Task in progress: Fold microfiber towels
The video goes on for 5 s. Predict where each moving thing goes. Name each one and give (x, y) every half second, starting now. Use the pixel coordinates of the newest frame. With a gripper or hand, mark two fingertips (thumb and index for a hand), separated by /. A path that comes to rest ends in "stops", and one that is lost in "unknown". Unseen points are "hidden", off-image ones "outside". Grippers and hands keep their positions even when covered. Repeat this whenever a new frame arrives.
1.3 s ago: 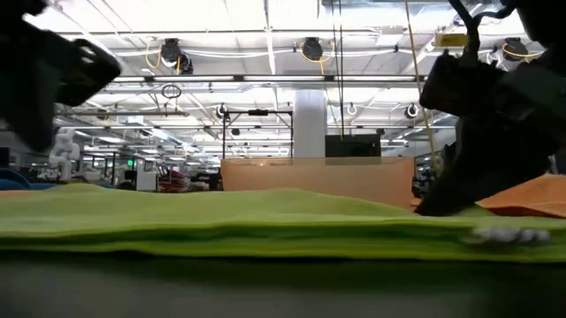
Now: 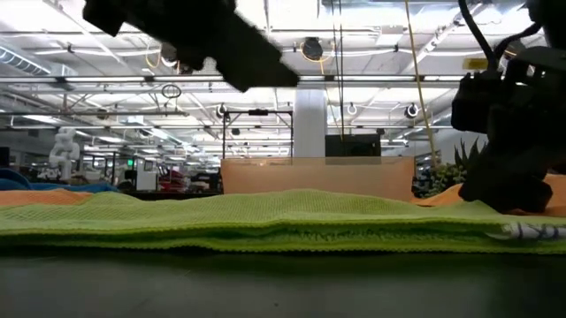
left gripper: (281, 55)/(298, 81) (300, 58)/(310, 83) (319, 62)/(323, 84) (338, 65)/(335, 86) (339, 67)/(335, 86) (342, 63)/(341, 85) (341, 71)/(339, 93) stops
right gripper: (462, 196)/(495, 210) (454, 196)/(485, 205) (446, 196)/(475, 200) (439, 196)/(464, 194) (456, 206)/(486, 210) (467, 205)/(488, 211) (466, 196)/(486, 207) (458, 202)/(482, 209) (449, 207)/(478, 212) (458, 207)/(485, 212) (472, 205)/(493, 212)

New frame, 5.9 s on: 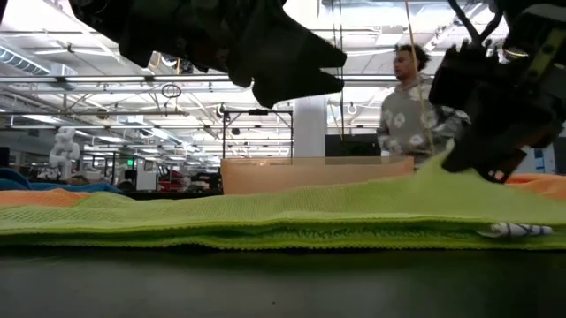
green microfiber towel: (296, 214) (308, 206) (320, 199) (332, 192) (334, 181) (335, 171) (331, 164) (328, 164) (323, 165) (321, 165) (304, 150)
left gripper: (346, 58)/(343, 85) (371, 73)/(354, 105) (397, 88)/(365, 125) (423, 102)/(376, 146) (422, 94)/(383, 126) (419, 83)/(387, 107) (408, 69)/(379, 93) (402, 76)/(376, 96) (395, 81)/(371, 99) (388, 81)/(366, 98) outside
right gripper: (443, 166)/(460, 171) (434, 145)/(450, 151) (425, 124)/(439, 131) (416, 102)/(429, 111) (430, 78)/(441, 91) (442, 64)/(453, 79) (445, 83)/(460, 98) (439, 99)/(459, 109) (454, 140)/(473, 154) (473, 145)/(477, 172) (460, 125)/(448, 157)

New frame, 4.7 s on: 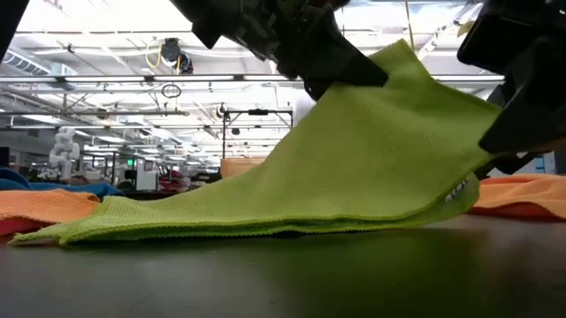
green microfiber towel: (320, 164) (294, 140) (267, 117) (266, 115) (277, 112) (354, 84) (363, 44) (274, 190) (299, 181) (310, 184) (312, 181)
left gripper: (387, 79)/(365, 97) outside outside outside outside outside outside (267, 32)/(261, 40) (268, 119)/(264, 123) (271, 140)/(267, 143) (269, 126)/(277, 138)
right gripper: (479, 145)/(473, 172) (447, 112)/(432, 147) (415, 79)/(390, 121) (390, 17)/(375, 74) (387, 0)/(385, 27) outside outside (394, 23)/(400, 31) (348, 121)/(356, 126) (353, 142)/(360, 147) (351, 132)/(358, 136)

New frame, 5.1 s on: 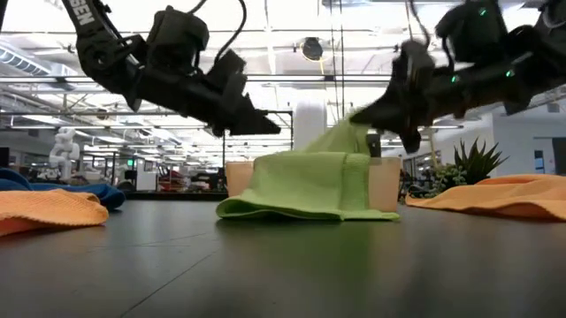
green microfiber towel: (310, 179) (379, 146) (427, 130) (450, 128) (453, 113) (447, 75) (402, 71) (274, 79) (306, 121) (328, 152) (318, 151)
left gripper: (268, 113)/(280, 130) (274, 60)/(280, 81) (285, 31)/(291, 66) (311, 33)/(317, 81) (340, 38)/(343, 82) (341, 13)/(349, 42) (301, 4)/(305, 13) outside outside (315, 46)/(312, 57) (311, 39)/(308, 66)
right gripper: (348, 120)/(356, 125) (390, 34)/(396, 41) (431, 0)/(437, 4) (455, 0)/(462, 0) outside outside outside outside outside (417, 29)/(428, 37) (420, 82)/(432, 87)

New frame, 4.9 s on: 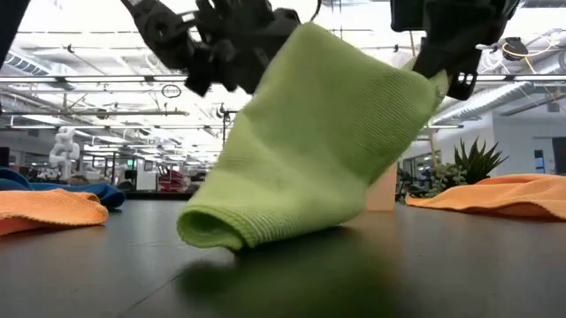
green microfiber towel: (311, 143) (345, 181) (377, 200) (397, 202) (361, 205) (292, 211) (221, 207) (218, 204) (232, 172) (272, 93) (232, 25)
left gripper: (310, 35)/(305, 57) (318, 56)/(320, 100) (334, 110)/(328, 153) (352, 134)/(337, 174) (350, 141)/(337, 177) (336, 159)/(327, 184) (315, 167)/(304, 188) (309, 179)/(301, 189) (305, 185)/(299, 190) outside outside
right gripper: (414, 74)/(426, 79) (444, 112)/(457, 116) (493, 154)/(507, 157) (510, 170)/(527, 173) (476, 180)/(491, 180) (427, 199)/(436, 193) (347, 191)/(363, 191) (337, 183)/(353, 186) (331, 178)/(347, 183) outside outside

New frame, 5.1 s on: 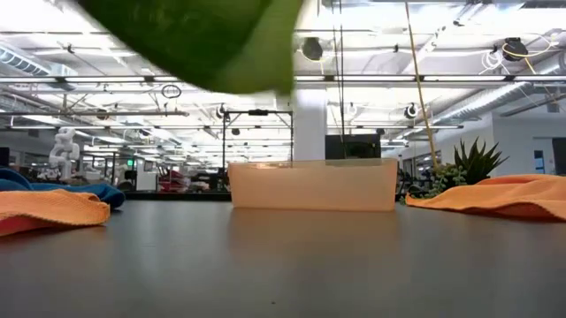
green microfiber towel: (208, 9) (288, 191) (288, 231) (323, 237) stops
left gripper: outside (282, 88)/(277, 94) (315, 170)/(308, 176) (308, 154)/(301, 168) (292, 64)/(295, 87) (282, 46)/(289, 75) (293, 70)/(294, 90) (304, 95)/(299, 106) (292, 142)/(308, 141) (275, 193)/(317, 178) (274, 184)/(325, 177)
right gripper: outside (429, 72)/(437, 76) (416, 161)/(426, 164) (446, 199)/(458, 200) (418, 143)/(425, 144) (397, 91)/(390, 110) (405, 124)/(404, 134) (413, 156)/(418, 158) (414, 161)/(420, 162) (414, 162)/(420, 162) (429, 155)/(420, 164)
human hand on the right: outside outside outside (118, 97)/(107, 106) (32, 79)/(16, 87) outside outside outside outside outside outside

